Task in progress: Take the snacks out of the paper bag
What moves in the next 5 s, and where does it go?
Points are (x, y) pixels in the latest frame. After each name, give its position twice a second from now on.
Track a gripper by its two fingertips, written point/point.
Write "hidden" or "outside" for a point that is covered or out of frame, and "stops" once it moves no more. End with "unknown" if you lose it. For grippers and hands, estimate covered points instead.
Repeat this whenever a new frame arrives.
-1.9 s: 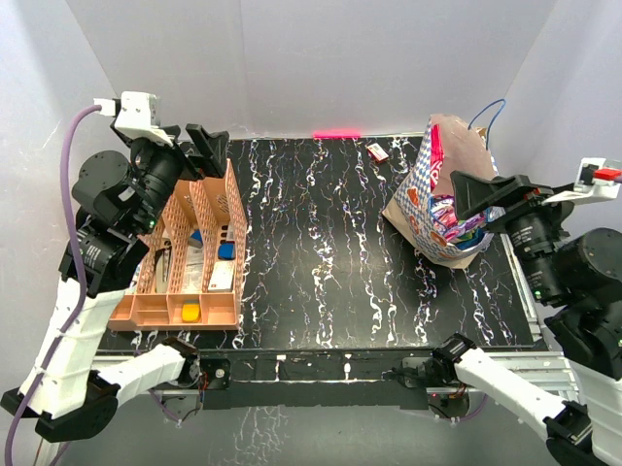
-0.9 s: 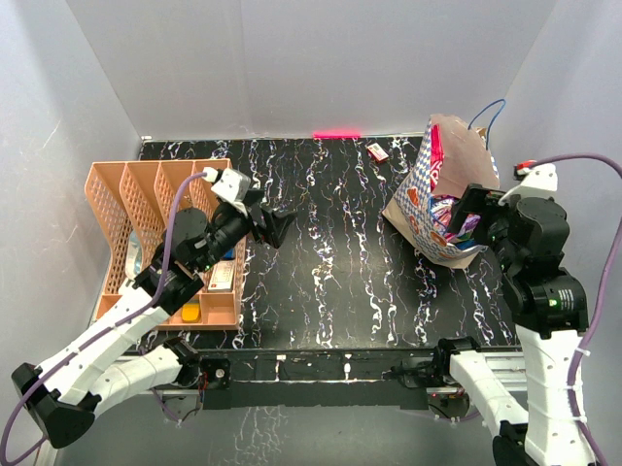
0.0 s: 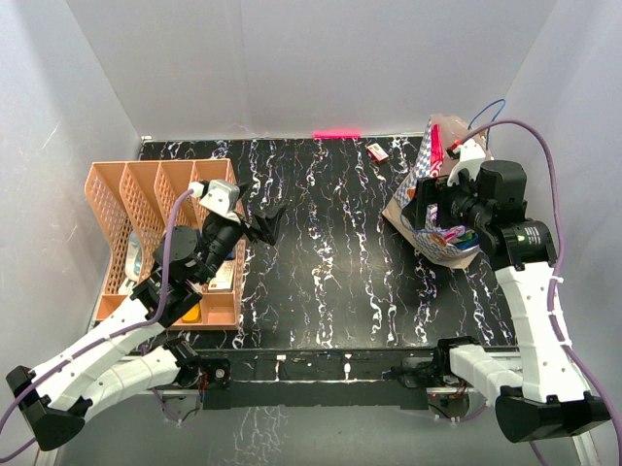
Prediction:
checkered paper bag: (443, 194) (443, 195) (439, 200) (432, 208) (421, 215) (418, 217) (418, 217) (418, 217) (417, 217) (408, 216) (372, 209)
red chip bag: (436, 167) (436, 167) (430, 170) (421, 174) (412, 184) (411, 188) (411, 188) (411, 188) (411, 188) (407, 189) (380, 184)
purple candy packet: (454, 217) (451, 218) (430, 225) (407, 233) (394, 234) (391, 231) (391, 231) (391, 231) (389, 230) (382, 225) (345, 211)
robot's left gripper: (249, 184)/(285, 202) (253, 186)/(289, 203) (258, 189)/(294, 207) (258, 190)/(294, 207) (253, 189)/(290, 204) (259, 191)/(295, 206) (307, 192)/(338, 206) (342, 216)/(368, 217) (346, 215)/(362, 214) (349, 199)/(349, 199) (315, 168)/(315, 168)
robot's right gripper: (405, 209)/(437, 202) (400, 210)/(423, 203) (404, 221)/(405, 220) (361, 218)/(362, 218) (304, 204)/(305, 203) (345, 194)/(375, 189) (411, 197)/(448, 198) (427, 213)/(466, 213) (434, 218)/(473, 219) (443, 221)/(482, 224) (431, 220)/(470, 223)

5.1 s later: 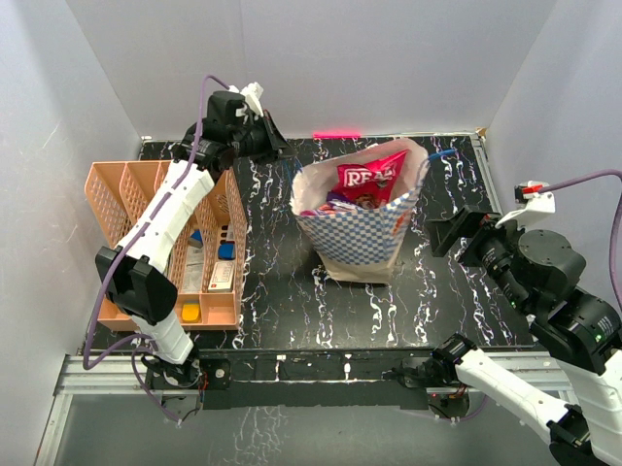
checkered paper bag: (360, 206) (332, 202) (332, 202) (331, 202) (333, 202) (350, 202) (388, 209) (415, 221) (423, 225) (407, 233) (400, 236)
red chip bag: (369, 183) (348, 175) (349, 176) (349, 176) (350, 176) (359, 174) (390, 182) (410, 190) (406, 197) (391, 202) (383, 205)
purple candy packet: (331, 207) (308, 197) (309, 198) (309, 198) (310, 198) (323, 196) (359, 209) (392, 228) (403, 245) (392, 252) (387, 253)
green snack packet: hidden hidden hidden hidden hidden hidden hidden hidden (433, 235) (420, 240) (412, 244)
robot's left gripper: (295, 151)/(295, 151) (286, 142)/(286, 142) (287, 144)/(287, 144) (287, 145)/(287, 145) (291, 145)/(291, 145) (317, 146)/(317, 146) (386, 184)/(386, 184) (395, 222)/(395, 222) (360, 238)/(362, 238) (308, 237)/(332, 244) (343, 220)/(361, 232)
robot's right gripper: (427, 220)/(465, 223) (401, 181)/(435, 199) (398, 148)/(416, 167) (381, 140)/(397, 160) (390, 134)/(391, 135) (450, 147)/(450, 147) (518, 139)/(519, 140) (460, 124)/(460, 124) (422, 153)/(422, 153) (394, 180)/(395, 180) (390, 182)/(390, 182)

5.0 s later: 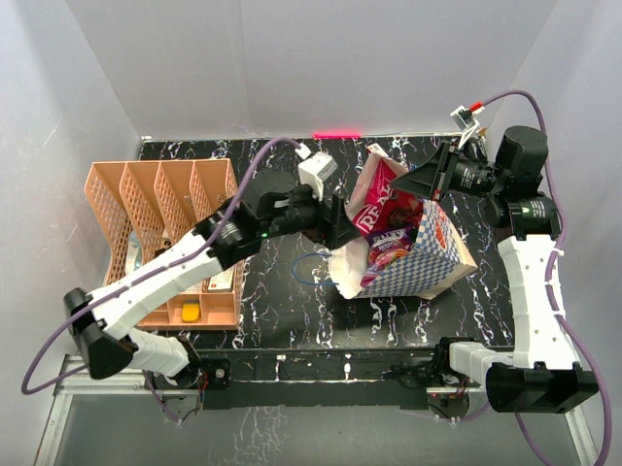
checkered paper bag: (400, 236) (394, 242) (393, 244) (393, 244) (396, 249) (399, 246) (403, 242) (415, 231) (429, 219) (425, 224) (424, 228)
red chip bag: (383, 205) (378, 211) (379, 213) (382, 215) (377, 220) (346, 207) (311, 192) (302, 199) (299, 210) (301, 223) (314, 257)
purple candy packet: (387, 253) (383, 259) (382, 260) (382, 261) (381, 269) (383, 268) (385, 267) (392, 251) (406, 243) (414, 244) (418, 246)
green snack packet: (412, 244) (407, 248) (406, 249) (406, 249) (407, 254) (410, 255) (413, 255) (420, 241) (434, 228) stops
robot's left gripper: (342, 220)/(360, 231) (326, 225)/(346, 235) (347, 224)/(369, 235) (360, 212)/(381, 223) (367, 220)/(367, 220) (355, 204)/(355, 204) (308, 170)/(308, 170) (294, 181)/(294, 181) (291, 185)/(291, 185) (293, 202)/(293, 202) (317, 237)/(317, 237)
robot's right gripper: (390, 182)/(390, 182) (389, 197)/(389, 197) (390, 196)/(390, 195) (396, 196)/(397, 196) (411, 196)/(411, 196) (424, 197)/(425, 197) (465, 168)/(466, 168) (493, 130)/(494, 129) (491, 108)/(492, 107) (457, 151)/(457, 150) (429, 171)/(430, 171)

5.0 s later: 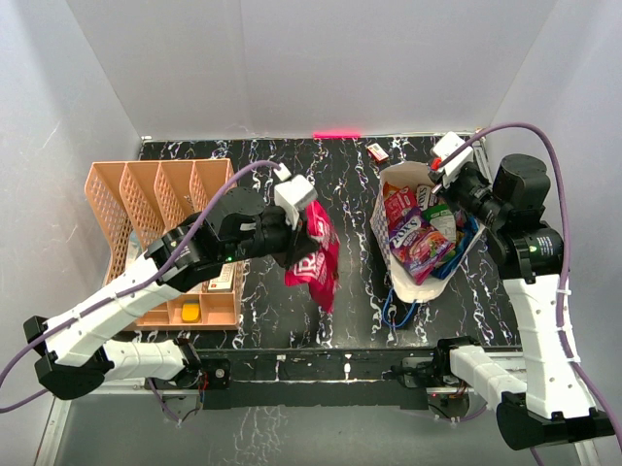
checkered paper bag: (424, 228) (422, 239) (420, 241) (420, 241) (420, 241) (419, 243) (419, 245) (418, 247) (419, 248) (421, 247) (423, 241)
red chip bag: (314, 256) (314, 296) (300, 284) (292, 187) (297, 165) (291, 178) (298, 190) (303, 197) stops
purple candy packet: (418, 246) (414, 251) (413, 253) (413, 253) (413, 254) (411, 256) (412, 258) (411, 261) (411, 264) (413, 262) (416, 257)
green snack packet: (438, 229) (437, 234) (436, 236) (436, 236) (436, 236) (436, 238) (435, 239) (434, 242) (432, 244) (433, 243) (434, 239)
robot's left gripper: (320, 245)/(320, 245) (311, 270)/(311, 270) (276, 246)/(276, 246) (277, 160)/(277, 160) (273, 143)/(273, 143) (280, 164)/(280, 164) (308, 210)/(324, 226) (312, 202)/(337, 216) (368, 260)/(382, 282) (406, 284)/(416, 297) (418, 279)/(424, 287)
robot's right gripper: (429, 172)/(430, 171) (435, 174)/(436, 174) (434, 181)/(435, 180) (434, 178)/(434, 178) (437, 175)/(437, 175) (438, 178)/(439, 177) (442, 178)/(443, 177) (433, 184)/(434, 183) (426, 181)/(427, 180) (439, 159)/(440, 158) (446, 144)/(447, 143)

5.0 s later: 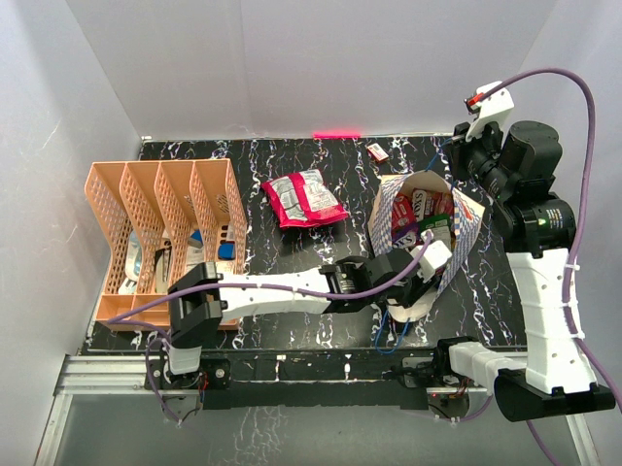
checkered paper bag: (423, 241) (423, 238) (423, 239) (421, 249) (421, 256) stops
purple candy packet: (416, 257) (414, 255) (414, 256) (402, 268) (353, 257) (284, 189) (287, 183) (293, 190) (294, 195) stops
green snack packet: (434, 239) (434, 238) (434, 239) (428, 266) (428, 275) stops
robot's left gripper: (418, 278)/(425, 287) (411, 278)/(420, 291) (412, 266)/(418, 275) (409, 274)/(409, 274) (363, 268)/(363, 268) (294, 205)/(294, 205) (298, 185)/(298, 185) (300, 207)/(302, 211) (299, 179)/(326, 199) (370, 283)/(385, 308) (433, 293)/(440, 301)
robot's right gripper: (446, 144)/(447, 143) (448, 143)/(449, 143) (450, 149)/(451, 149) (456, 166)/(457, 165) (458, 169)/(459, 169) (457, 169)/(458, 168) (457, 169)/(458, 169) (456, 169)/(457, 169) (453, 169)/(454, 168) (448, 168)/(449, 168) (446, 163)/(447, 163)

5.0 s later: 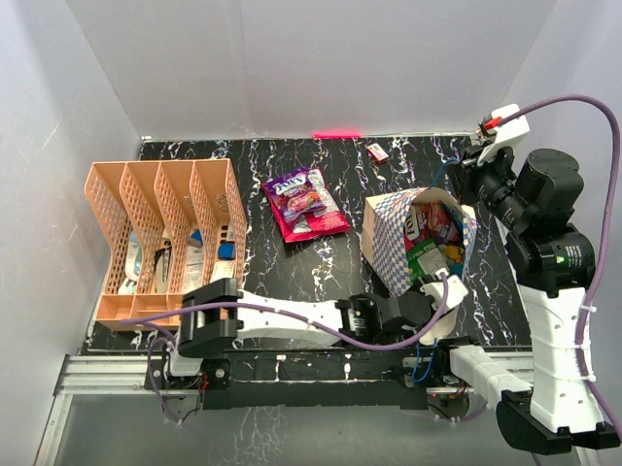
green snack packet: (428, 275) (428, 274) (425, 273) (419, 271) (408, 277) (405, 274) (405, 273) (404, 271) (403, 269) (366, 242) (324, 212)
robot's left gripper: (432, 292)/(438, 300) (429, 293)/(435, 303) (423, 282)/(434, 295) (389, 266)/(404, 282) (384, 275)/(398, 299) (409, 296)/(415, 305) (407, 291)/(418, 310) (408, 287)/(411, 293) (402, 285)/(403, 286) (362, 275)/(362, 277) (312, 234)/(314, 235)
robot's right gripper: (447, 163)/(447, 163) (448, 162)/(449, 162) (449, 164)/(450, 163) (417, 182)/(418, 181) (388, 190)/(389, 190) (398, 187)/(399, 187) (403, 187)/(403, 186) (406, 188)/(406, 187) (424, 189)/(424, 189) (440, 192)/(441, 192) (457, 182)/(458, 182)

